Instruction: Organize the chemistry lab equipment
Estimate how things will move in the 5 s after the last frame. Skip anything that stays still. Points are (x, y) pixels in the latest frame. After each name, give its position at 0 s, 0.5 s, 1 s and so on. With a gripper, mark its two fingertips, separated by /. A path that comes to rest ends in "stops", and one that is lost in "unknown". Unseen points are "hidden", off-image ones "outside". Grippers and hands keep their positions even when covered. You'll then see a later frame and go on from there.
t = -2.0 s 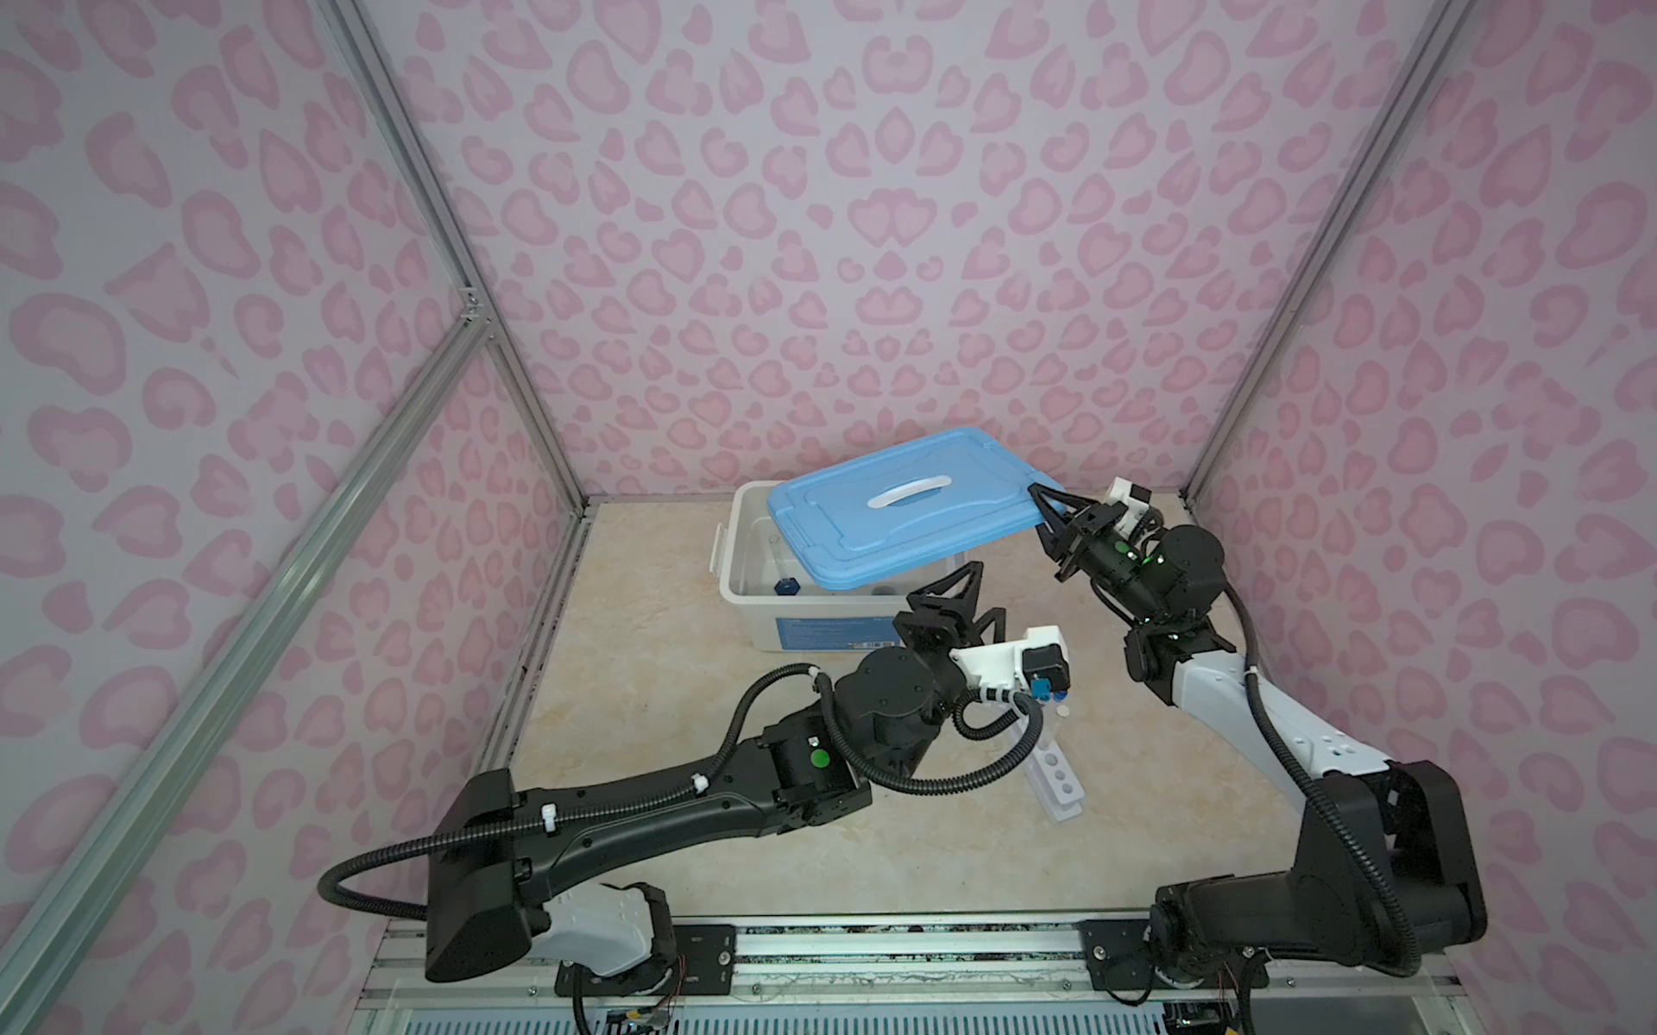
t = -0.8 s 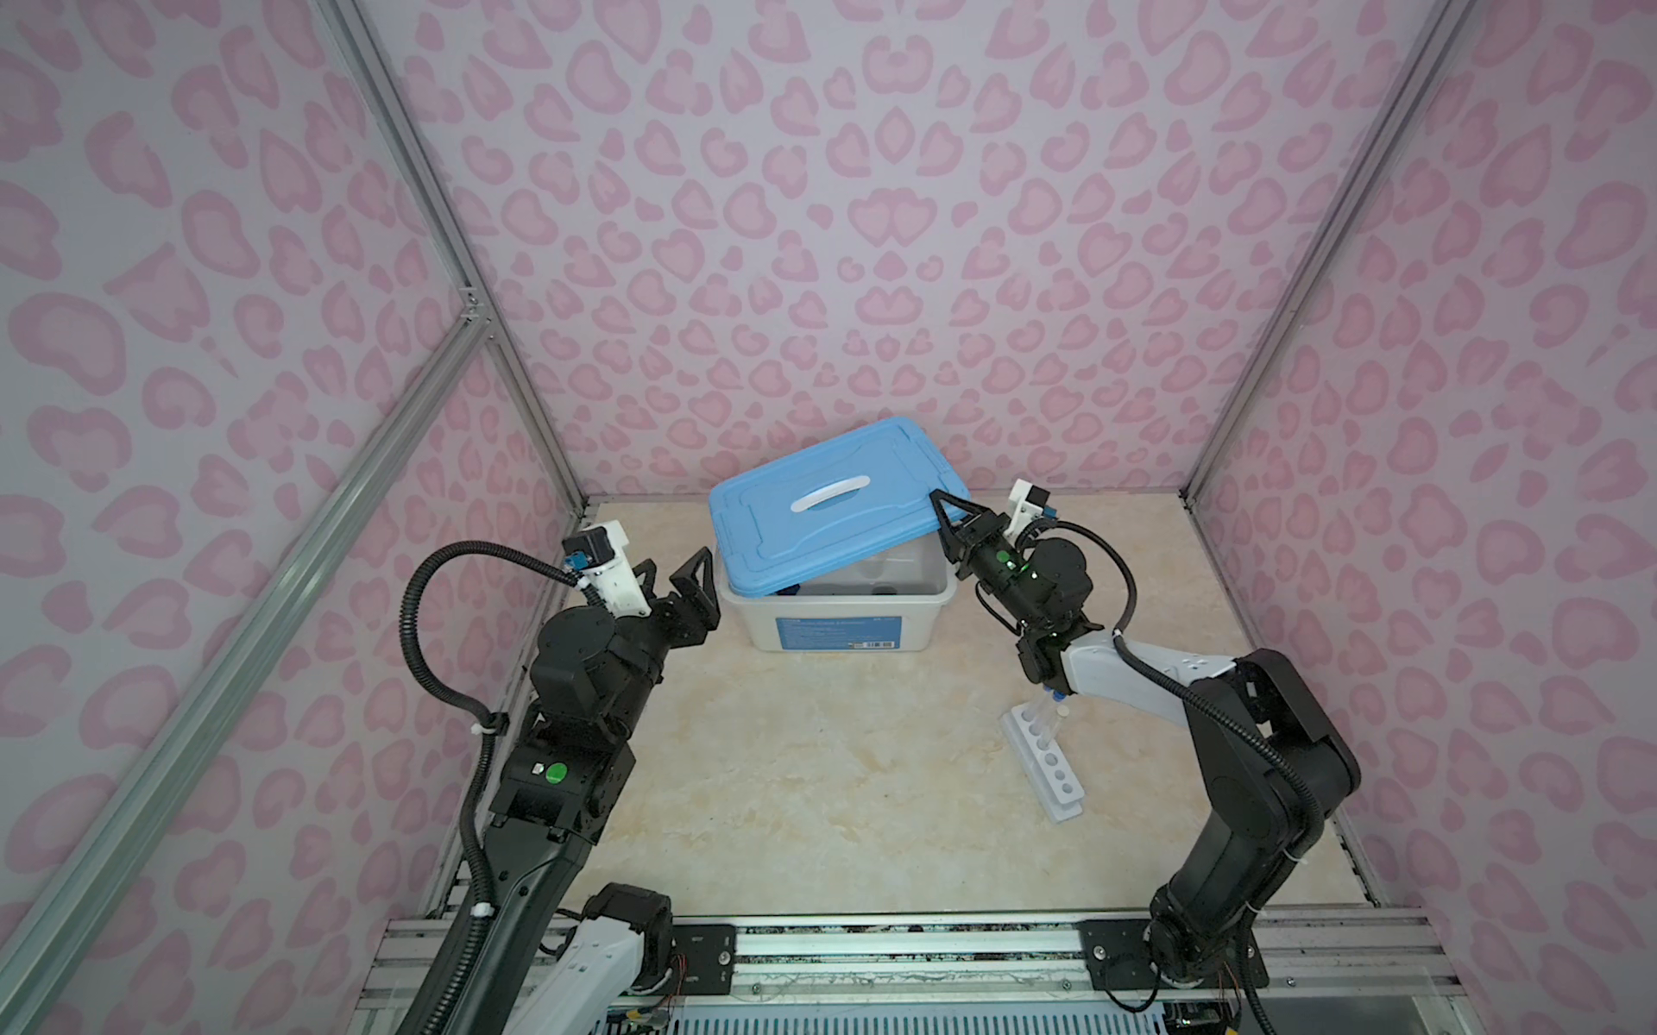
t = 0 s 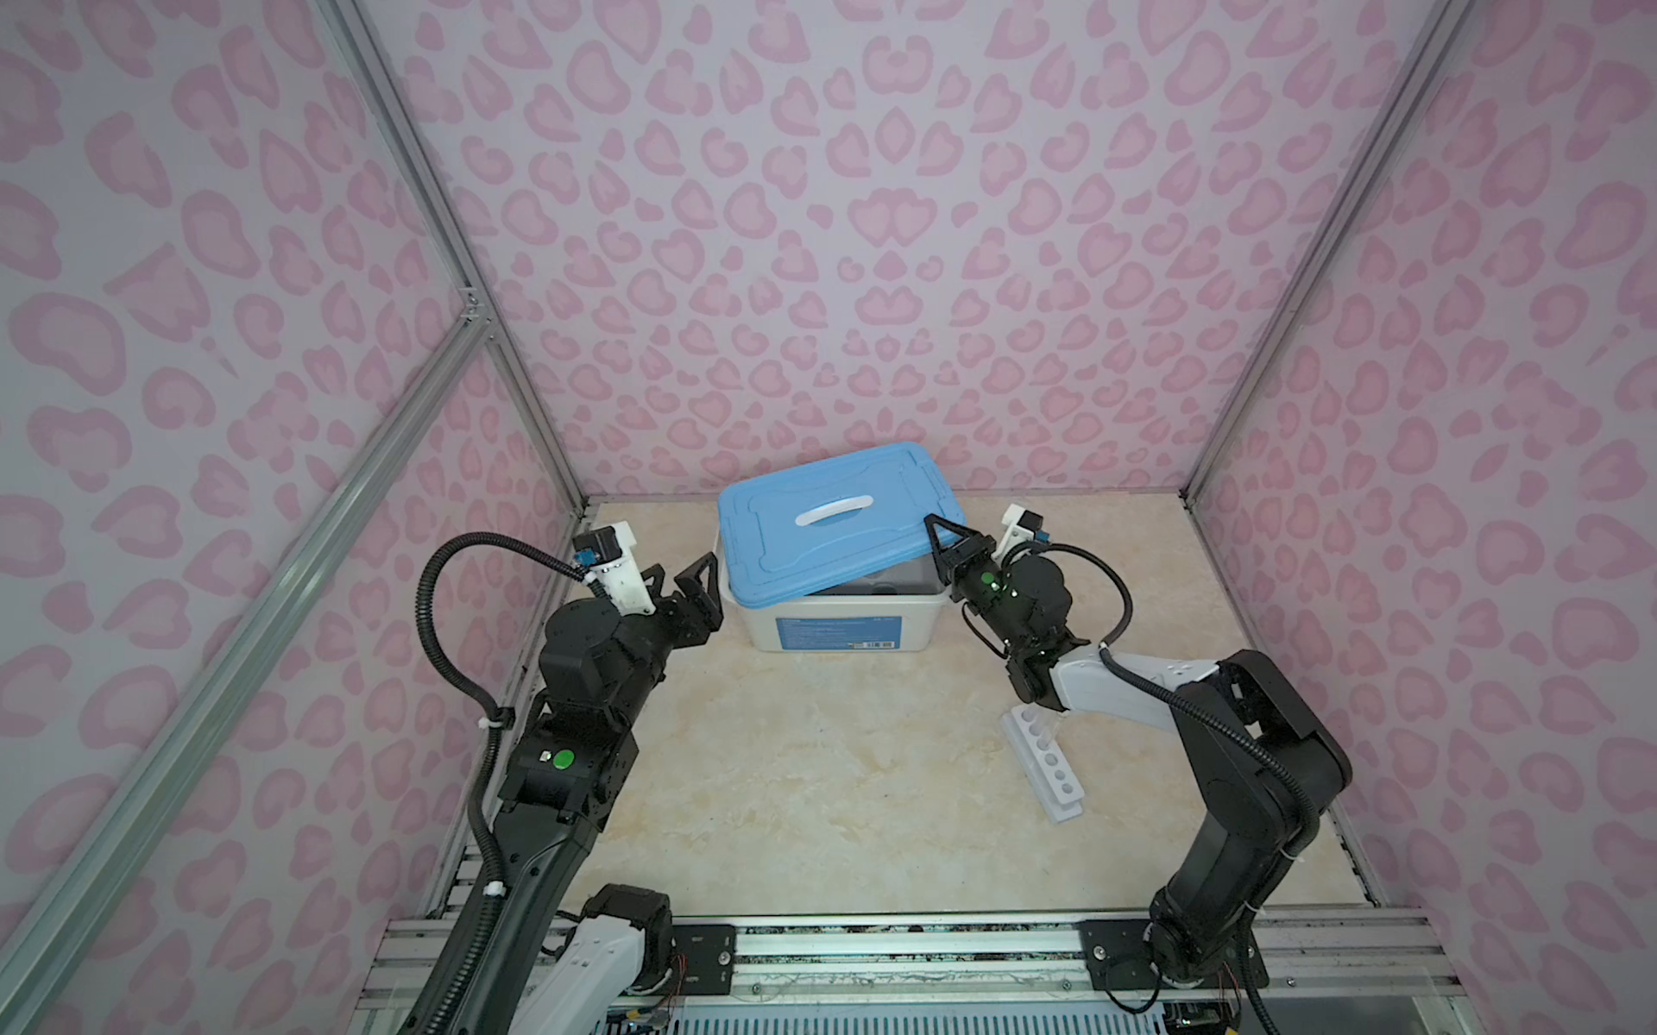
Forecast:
robot's left gripper: (662, 567)/(712, 557) (668, 569)/(719, 561) (676, 573)/(726, 564) (683, 569)/(731, 557) (687, 567)/(735, 555) (690, 565)/(737, 555) (692, 567)/(739, 557) (694, 561)/(741, 550) (687, 539)/(732, 526) (692, 535)/(734, 522) (701, 532)/(741, 519)
robot's right gripper: (929, 518)/(929, 523) (925, 525)/(925, 529) (916, 537)/(917, 543) (918, 536)/(920, 548) (923, 541)/(927, 554) (940, 550)/(946, 567) (953, 560)/(961, 579) (957, 564)/(966, 583) (941, 494)/(966, 507) (925, 513)/(963, 511) (925, 530)/(961, 524)

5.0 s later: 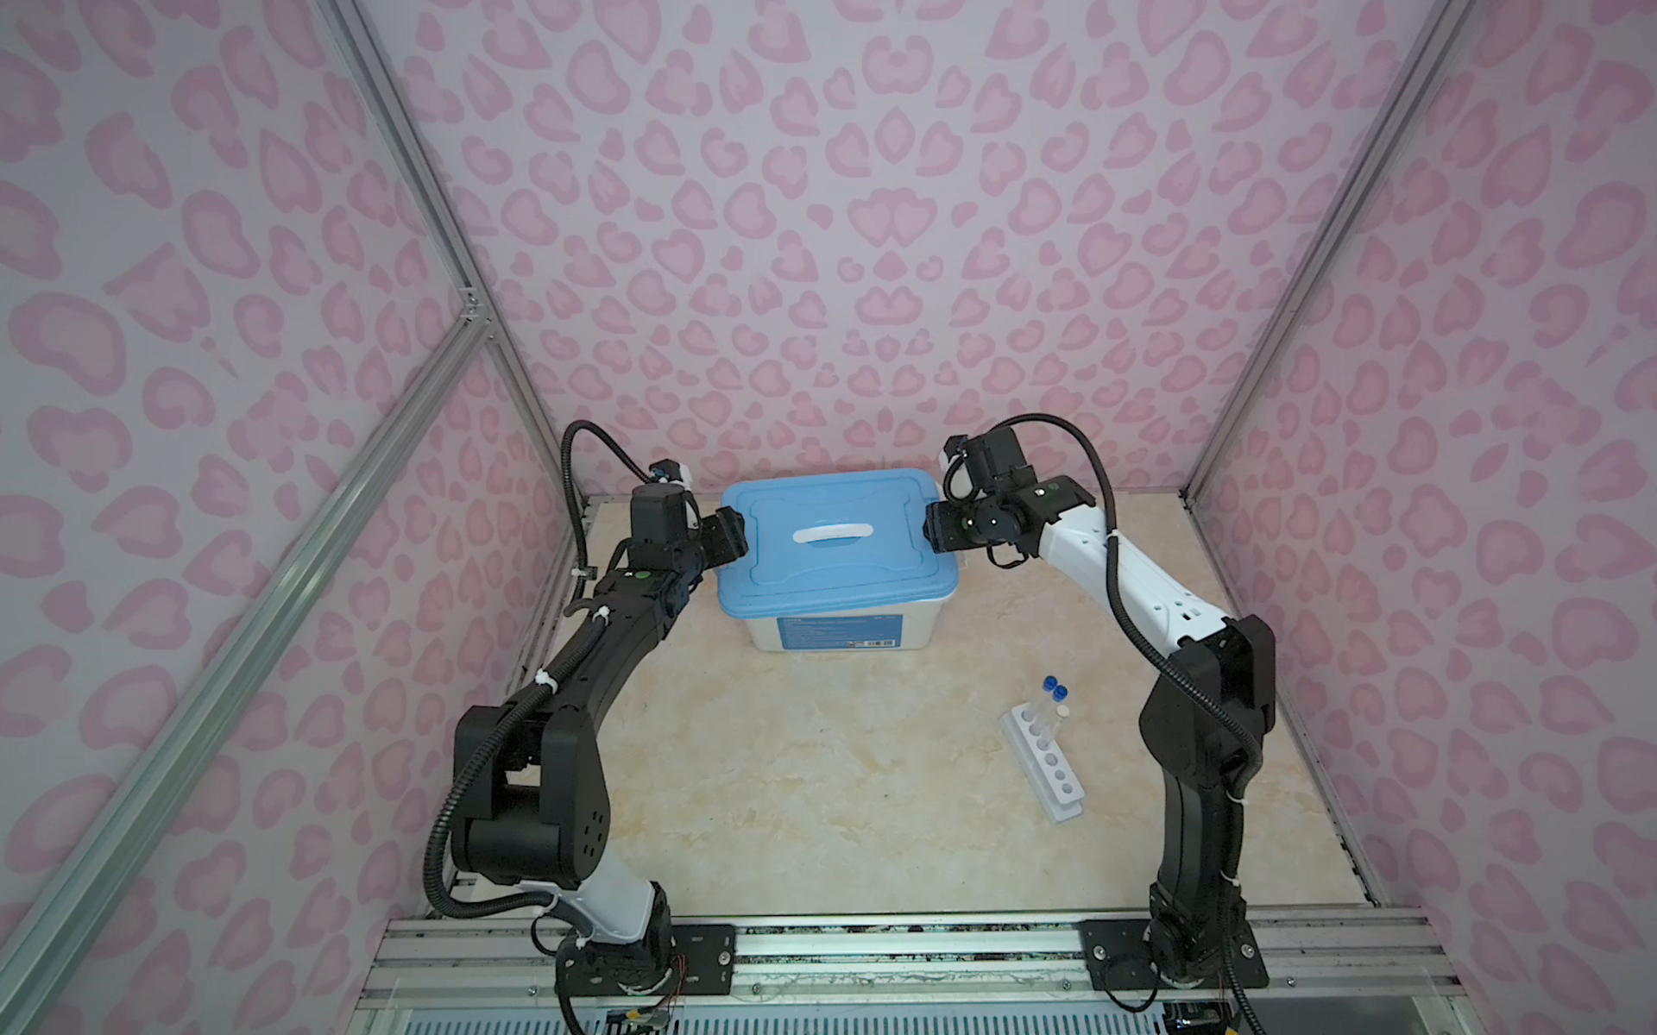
robot's left gripper: (702, 531)/(742, 518) (712, 531)/(750, 519) (716, 522)/(754, 511) (721, 507)/(758, 497) (722, 506)/(758, 496) (729, 480)/(770, 477) (810, 516)/(852, 525) (831, 526)/(872, 536) (836, 537)/(875, 548) stops
robot's right gripper: (925, 530)/(961, 525) (932, 526)/(959, 525) (934, 526)/(955, 528) (940, 530)/(959, 534) (940, 528)/(961, 532) (941, 528)/(963, 531) (966, 519)/(1007, 526) (945, 534)/(990, 542) (935, 544)/(973, 553) (932, 543)/(963, 553) (929, 542)/(957, 550)

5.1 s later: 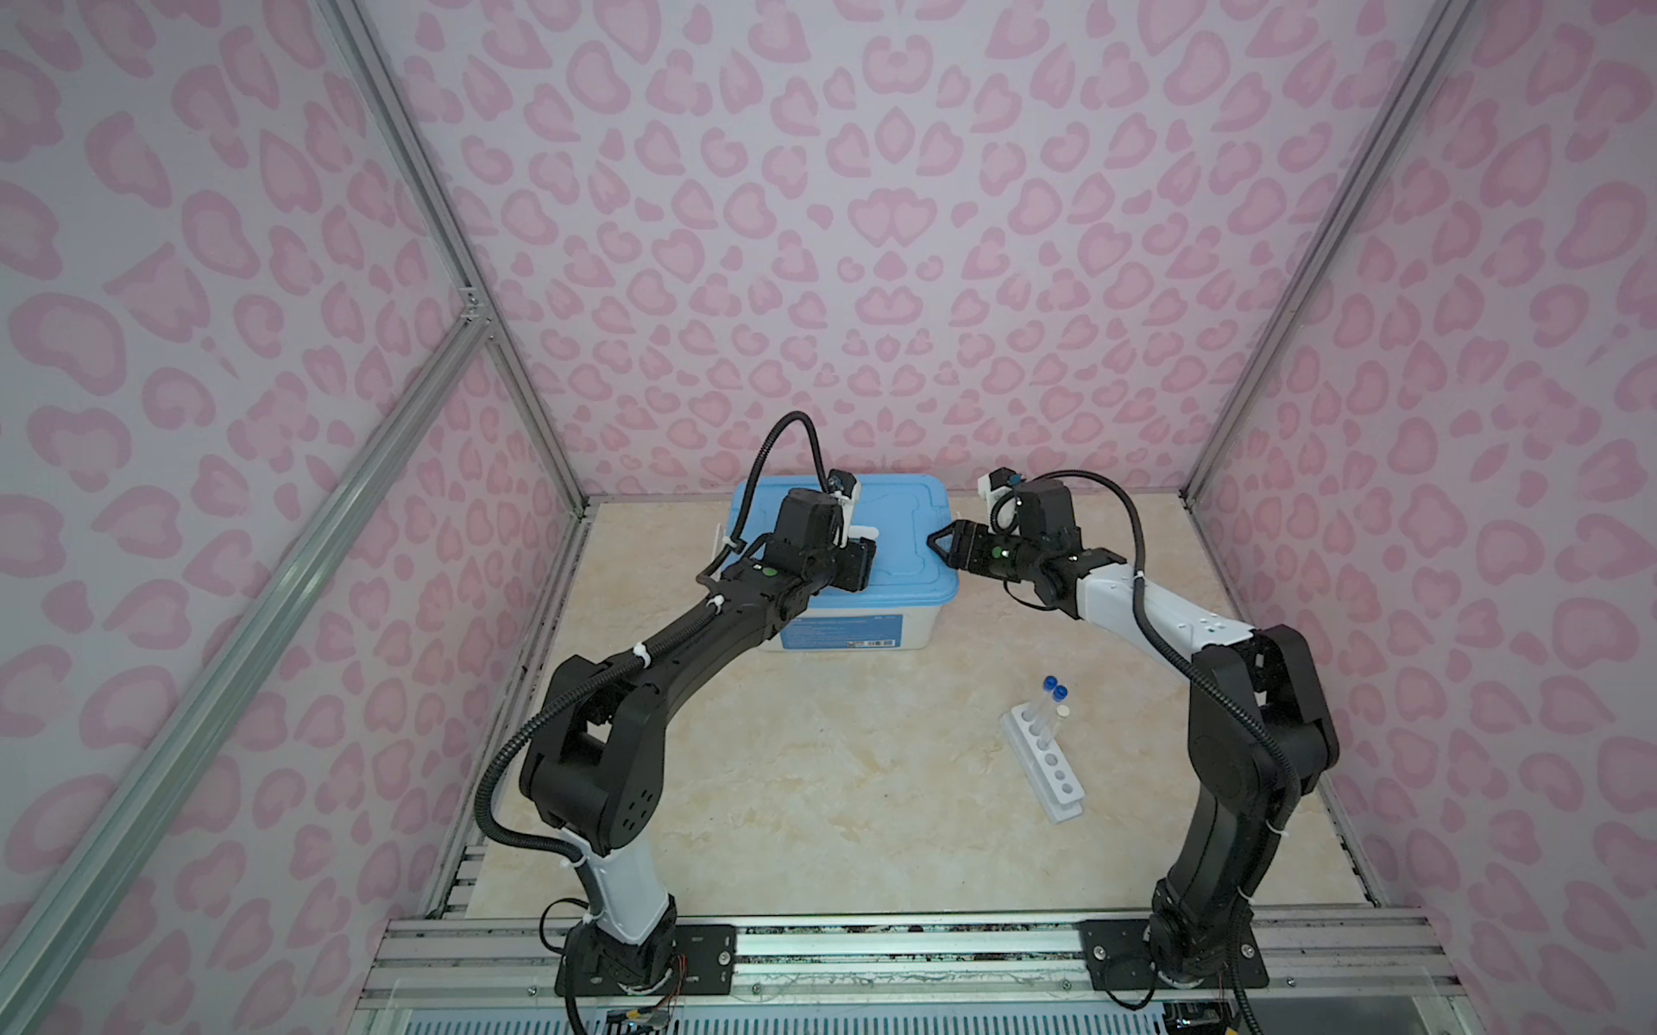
robot's left gripper: (836, 539)/(874, 549) (837, 539)/(875, 549) (838, 540)/(875, 550) (836, 538)/(874, 549) (822, 529)/(862, 539) (698, 534)/(743, 526) (669, 556)/(715, 535) (693, 556)/(734, 536) (713, 557)/(748, 540) stops
robot's right gripper: (928, 541)/(957, 549) (927, 542)/(956, 546) (930, 540)/(955, 541) (930, 534)/(952, 535) (927, 534)/(956, 534) (893, 520)/(925, 512) (810, 543)/(837, 527) (799, 558)/(826, 539) stops

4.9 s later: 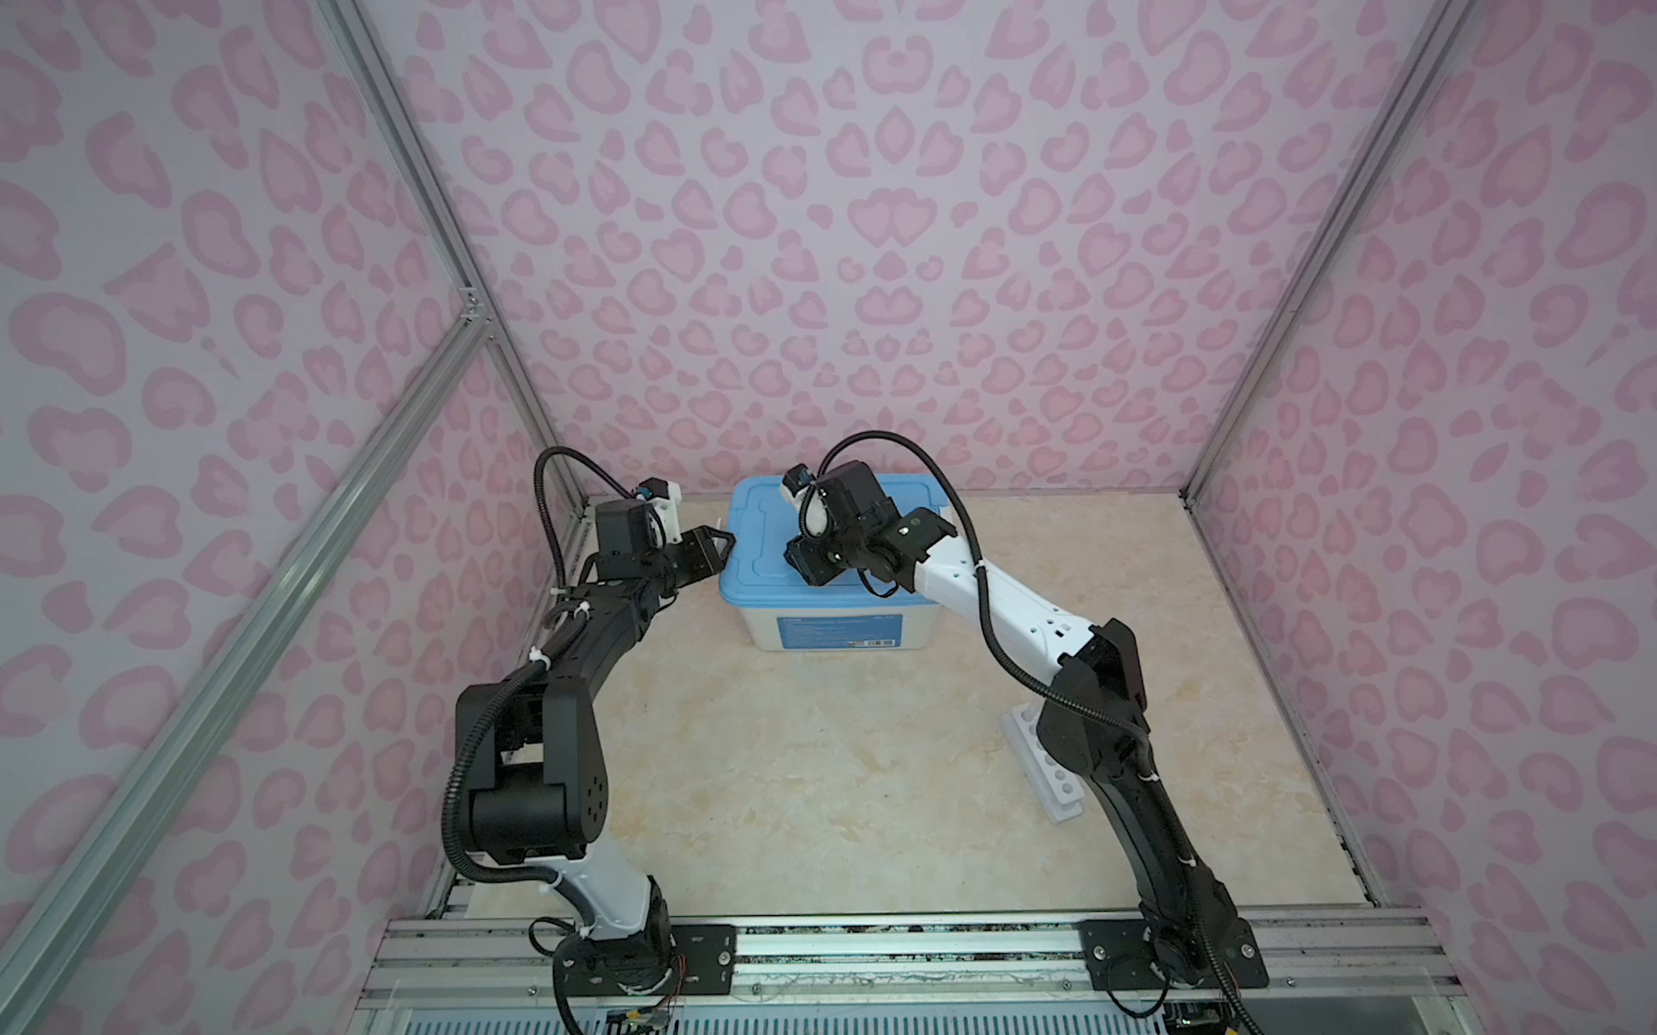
robot's left gripper: (717, 546)/(737, 538) (731, 534)/(751, 529) (727, 533)/(749, 529) (701, 539)/(724, 533) (706, 532)/(727, 526) (709, 526)/(732, 520) (658, 501)/(709, 493) (580, 571)/(644, 546) (598, 633)/(656, 610) (617, 640)/(677, 626) (633, 637)/(696, 629)
robot's right gripper: (790, 558)/(816, 541) (788, 558)/(814, 541) (785, 556)/(812, 539) (785, 556)/(811, 539) (783, 556)/(809, 539) (779, 552)/(805, 536) (793, 534)/(829, 513) (920, 494)/(984, 468) (1114, 586)/(1188, 598) (1111, 613)/(1179, 626) (1099, 627)/(1168, 638)

